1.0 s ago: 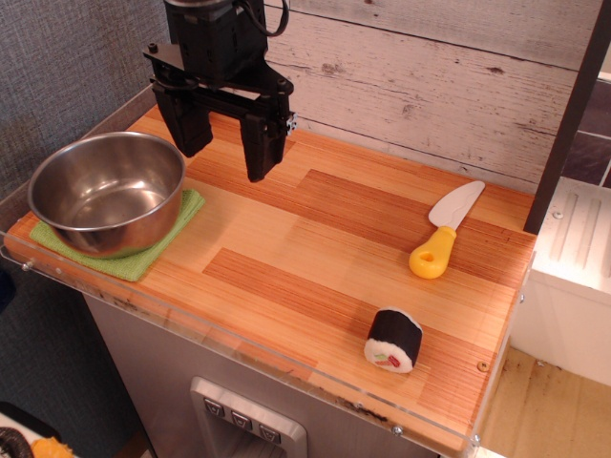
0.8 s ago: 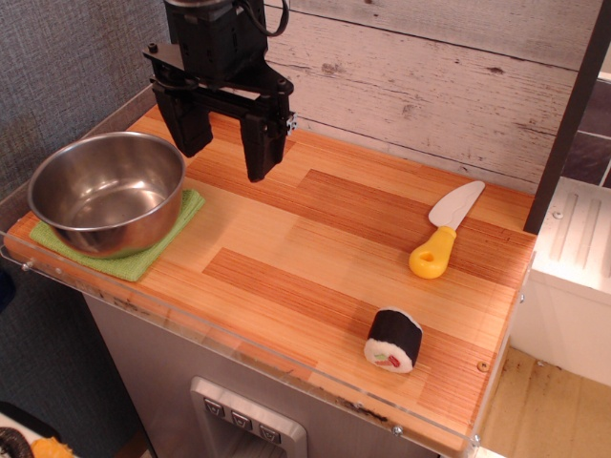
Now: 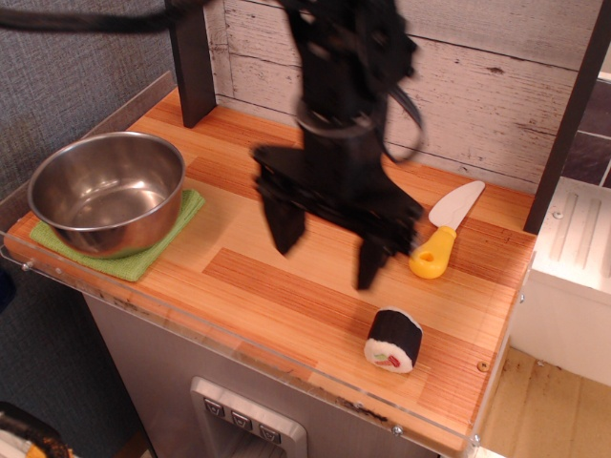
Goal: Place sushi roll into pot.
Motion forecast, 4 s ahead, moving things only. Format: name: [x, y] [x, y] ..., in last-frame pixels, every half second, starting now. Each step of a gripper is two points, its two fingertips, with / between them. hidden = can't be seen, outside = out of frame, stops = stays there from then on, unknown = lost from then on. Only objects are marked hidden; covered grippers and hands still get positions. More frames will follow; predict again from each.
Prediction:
black and white sushi roll: [393, 341] [393, 340] [389, 339] [355, 299] [230, 146] [116, 150] [85, 155] [117, 213] [123, 218]
black robot gripper: [285, 252]/[365, 287] [325, 311]/[403, 348] [345, 339]/[420, 373] [331, 304]/[377, 327] [208, 152]/[253, 174] [96, 160]/[135, 175] [61, 166]/[106, 181] [72, 156]/[133, 181] [77, 149]/[141, 176]

